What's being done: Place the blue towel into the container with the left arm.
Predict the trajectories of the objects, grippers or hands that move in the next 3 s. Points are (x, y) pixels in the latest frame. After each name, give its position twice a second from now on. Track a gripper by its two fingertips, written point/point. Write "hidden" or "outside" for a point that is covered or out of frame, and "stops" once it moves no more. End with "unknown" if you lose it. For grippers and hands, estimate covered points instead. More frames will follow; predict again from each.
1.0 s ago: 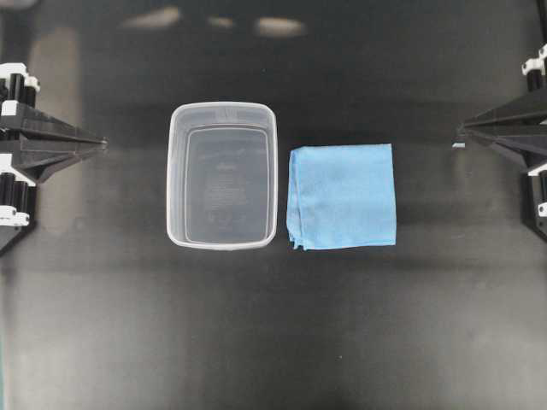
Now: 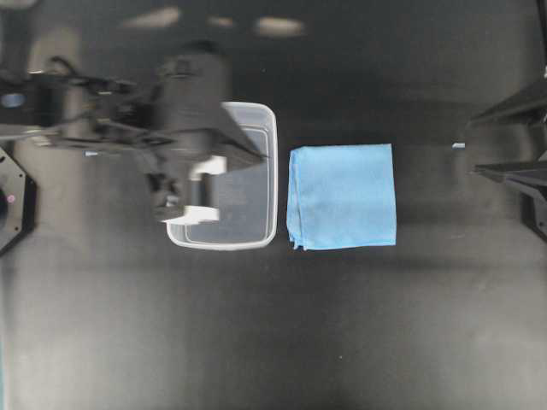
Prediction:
blue towel: (343, 197) (343, 197) (343, 197) (343, 196) (344, 194) (294, 163) (248, 162)
robot's left gripper: (260, 150)/(260, 157) (324, 144)/(325, 189) (350, 153)/(347, 206) (343, 176)/(339, 218) (345, 191)/(344, 199) (305, 139)/(304, 149) (239, 141)/(239, 150)
robot's right gripper: (483, 170)/(476, 111) (503, 170)/(495, 102) (513, 168)/(505, 101) (521, 158)/(514, 90) (525, 157)/(518, 88) (525, 157)/(518, 89) (521, 159)/(515, 92)

